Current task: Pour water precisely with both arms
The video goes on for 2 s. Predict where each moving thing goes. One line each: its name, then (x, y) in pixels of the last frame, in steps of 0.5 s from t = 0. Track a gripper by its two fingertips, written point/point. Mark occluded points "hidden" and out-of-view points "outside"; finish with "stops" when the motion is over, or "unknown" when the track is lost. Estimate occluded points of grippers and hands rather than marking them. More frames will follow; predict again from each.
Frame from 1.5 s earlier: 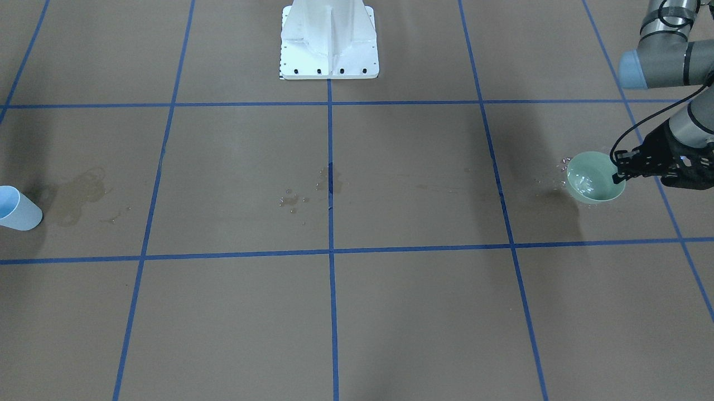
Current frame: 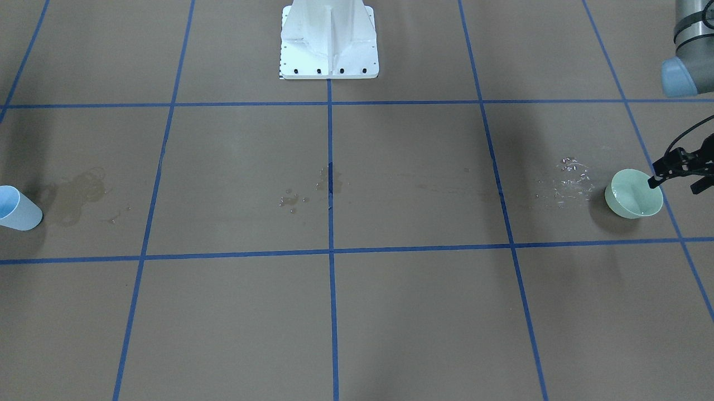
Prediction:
robot's left gripper: (690, 192)/(651, 186) outside/(703, 160) outside outside outside

